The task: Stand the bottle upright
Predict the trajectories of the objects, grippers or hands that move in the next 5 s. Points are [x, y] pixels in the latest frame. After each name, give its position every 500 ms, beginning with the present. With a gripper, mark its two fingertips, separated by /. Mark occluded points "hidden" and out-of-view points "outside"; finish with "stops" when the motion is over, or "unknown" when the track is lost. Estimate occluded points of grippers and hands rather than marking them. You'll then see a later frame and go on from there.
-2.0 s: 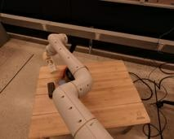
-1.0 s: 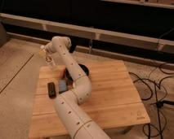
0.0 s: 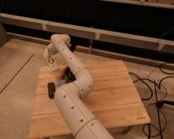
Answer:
clear plastic bottle: [51, 61] [47, 62] [38, 64] [32, 66] [35, 68] [35, 71] [32, 72] [27, 74] [26, 75] [27, 79] [23, 82]
robot's right gripper: [47, 57]/[48, 57] [43, 59]/[43, 59] [33, 61]/[34, 60] [29, 62]/[29, 62] [32, 65]/[32, 65] [32, 68]/[33, 68] [28, 70]/[29, 70] [23, 71]/[23, 71] [22, 72]/[23, 71] [24, 79]/[25, 79] [19, 84]/[20, 83]

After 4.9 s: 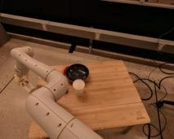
clear plastic bottle: [24, 82] [17, 81] [14, 80] [12, 85] [17, 90] [22, 89] [27, 81] [34, 77] [37, 78] [42, 74] [43, 67]
robot's right gripper: [20, 84]/[21, 83] [14, 82]/[15, 81] [10, 79]/[10, 79] [8, 83]/[9, 82] [14, 88]/[15, 87] [14, 87]/[15, 86] [21, 76]/[21, 75] [25, 73]/[25, 72] [25, 73]/[26, 72] [31, 71]/[32, 70] [34, 61]/[34, 60]

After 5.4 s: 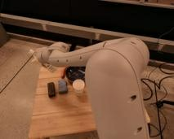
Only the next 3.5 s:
clear plastic bottle: [43, 62] [41, 63] [42, 63] [48, 58] [50, 60] [50, 67] [50, 72] [51, 72]
robot's right gripper: [33, 59]/[34, 57] [31, 59]/[32, 58] [29, 63]/[29, 61] [42, 54]/[43, 53] [43, 57]/[43, 56] [42, 64]/[42, 63] [42, 68]/[43, 65] [43, 73]/[46, 60]

